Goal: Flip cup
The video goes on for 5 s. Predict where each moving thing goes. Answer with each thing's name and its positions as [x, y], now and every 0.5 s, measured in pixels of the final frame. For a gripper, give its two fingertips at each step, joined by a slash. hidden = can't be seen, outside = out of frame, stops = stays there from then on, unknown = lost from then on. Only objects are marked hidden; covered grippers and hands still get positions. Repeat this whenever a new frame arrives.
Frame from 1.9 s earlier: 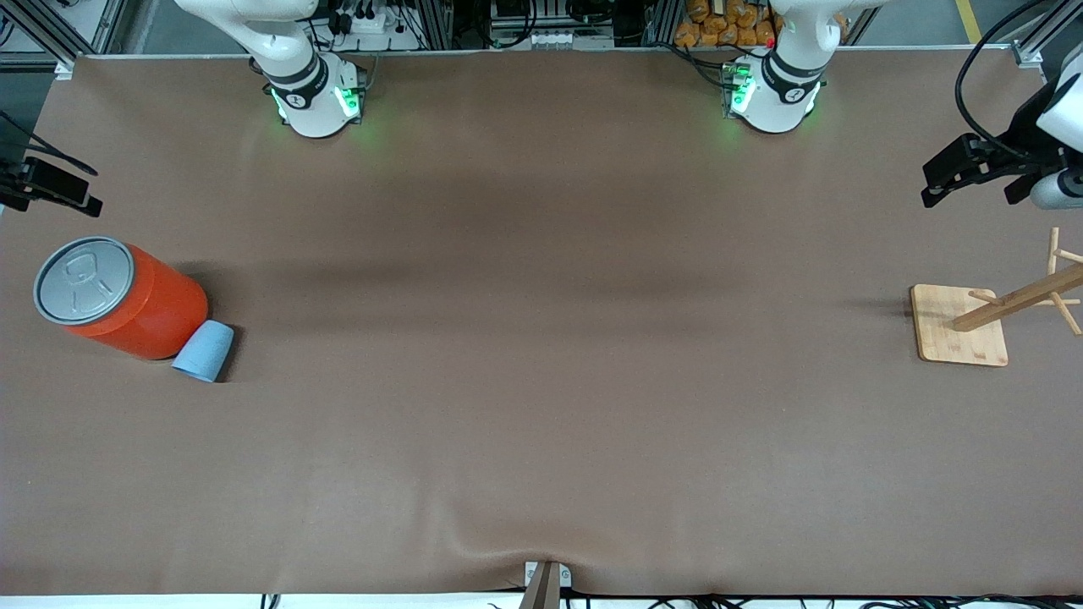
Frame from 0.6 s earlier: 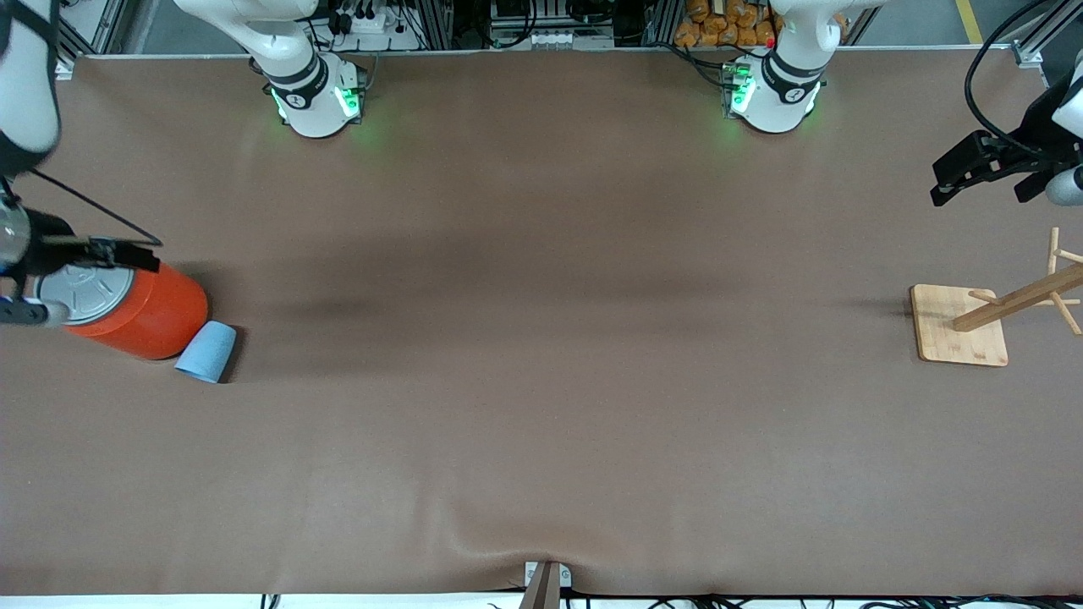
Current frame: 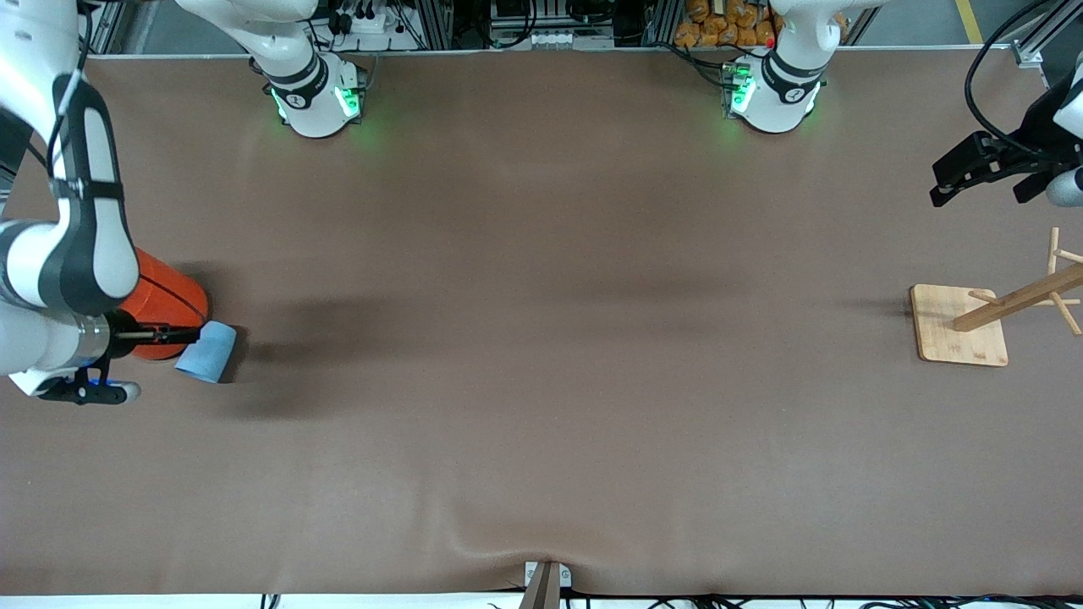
light blue cup: [205, 352] [207, 352] [208, 352] [208, 352] [208, 351] [208, 347] [243, 353] [351, 358] [455, 356] [521, 335] [526, 329]
robot's left gripper: [937, 201]/[1013, 197] [936, 204]/[1010, 199] [949, 208]/[1023, 202] [948, 216]/[1023, 211] [941, 234]/[1014, 229] [946, 207]/[1021, 202] [949, 205]/[1024, 199] [946, 207]/[1020, 201] [921, 208]/[995, 206] [861, 224]/[923, 228] [789, 250]/[846, 260]
robot's right gripper: [145, 328]/[196, 331] [164, 350]/[211, 353] [172, 353]/[218, 355] [179, 357]/[223, 359] [183, 359]/[227, 357] [192, 356]/[230, 352] [226, 362]/[261, 352] [327, 367]/[354, 342] [448, 370]/[465, 332] [512, 352]/[513, 314] [534, 346]/[532, 309]

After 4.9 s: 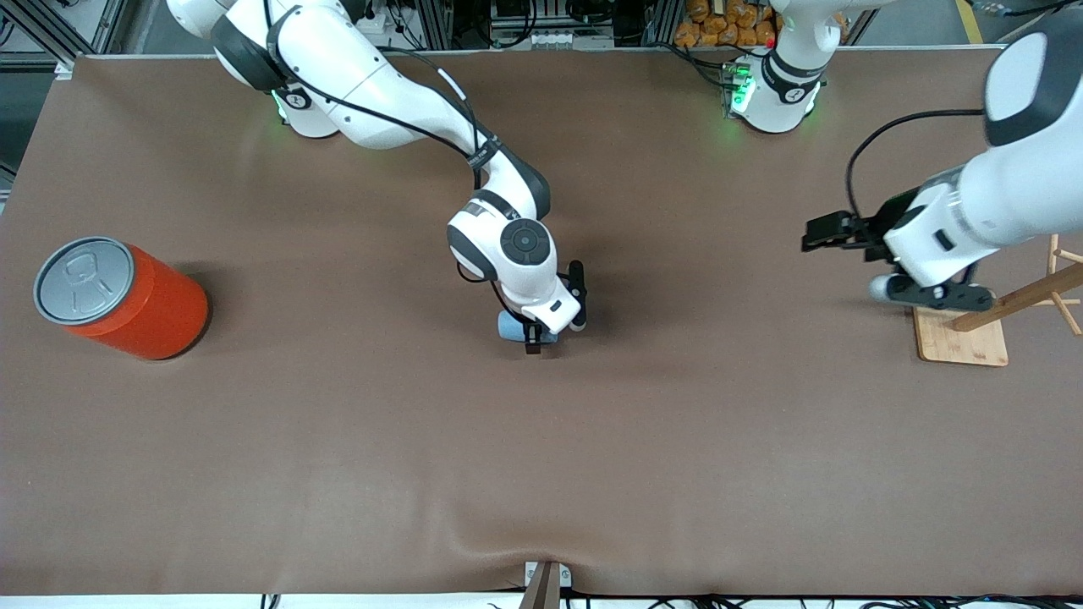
light blue cup: [526, 326] [526, 339] [526, 349] [525, 359] [524, 365] [523, 367] [523, 367] [524, 367] [611, 382] [727, 397] [809, 382]
robot's left gripper: [807, 245]/[865, 253] [713, 270]/[755, 280] [633, 291]/[670, 298] [610, 308]/[637, 313] [577, 349]/[595, 352] [553, 377]/[571, 382] [525, 368]/[543, 373] [517, 361]/[521, 362] [552, 380]/[554, 380] [725, 396]/[727, 396] [795, 376]/[798, 376]
robot's right gripper: [533, 344]/[532, 309] [529, 351]/[529, 309] [496, 328]/[510, 281] [345, 348]/[393, 305] [190, 306]/[259, 277] [43, 231]/[119, 217] [27, 190]/[100, 186] [25, 194]/[92, 195] stops

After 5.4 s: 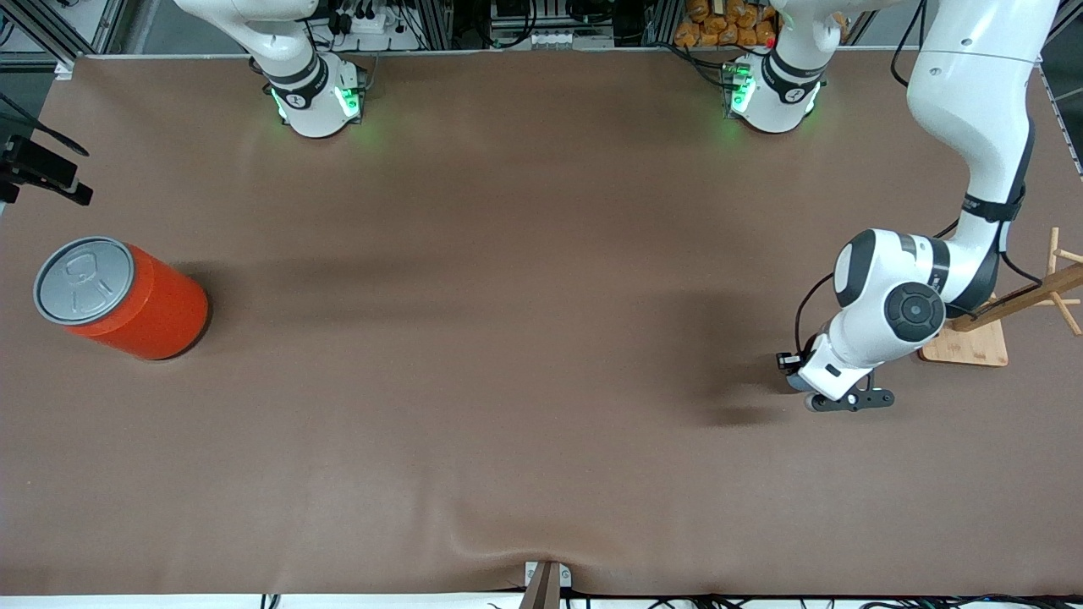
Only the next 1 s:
robot's left gripper: [789, 372]/[804, 371] [829, 371]/[886, 365] [899, 263]/[971, 255]

